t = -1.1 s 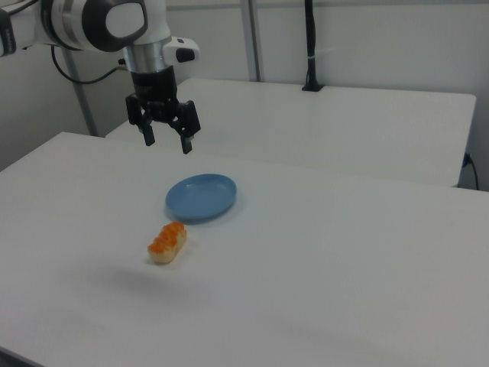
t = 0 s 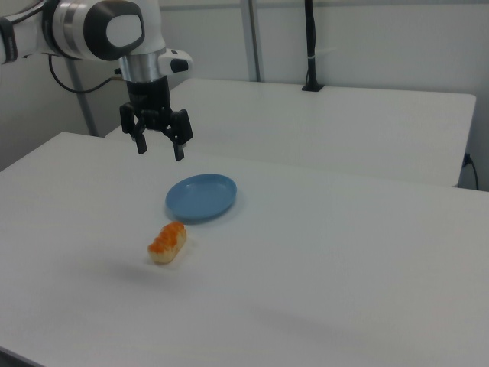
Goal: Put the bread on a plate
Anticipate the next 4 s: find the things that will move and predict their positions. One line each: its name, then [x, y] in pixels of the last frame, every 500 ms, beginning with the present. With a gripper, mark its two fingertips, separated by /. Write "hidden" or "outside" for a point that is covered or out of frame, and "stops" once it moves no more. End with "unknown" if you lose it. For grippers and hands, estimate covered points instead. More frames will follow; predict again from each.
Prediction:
orange-topped bread roll: [167, 242] [167, 242] [167, 242] [168, 242] [172, 232] [180, 207] [188, 186] [195, 189] [202, 192]
gripper: [181, 160]/[146, 154] [175, 174]/[142, 169] [173, 218]/[141, 215] [185, 248]/[153, 249] [178, 252]/[164, 253] [182, 205]/[168, 204] [201, 196]/[186, 195] [214, 198]/[188, 194] [202, 167]/[174, 163]

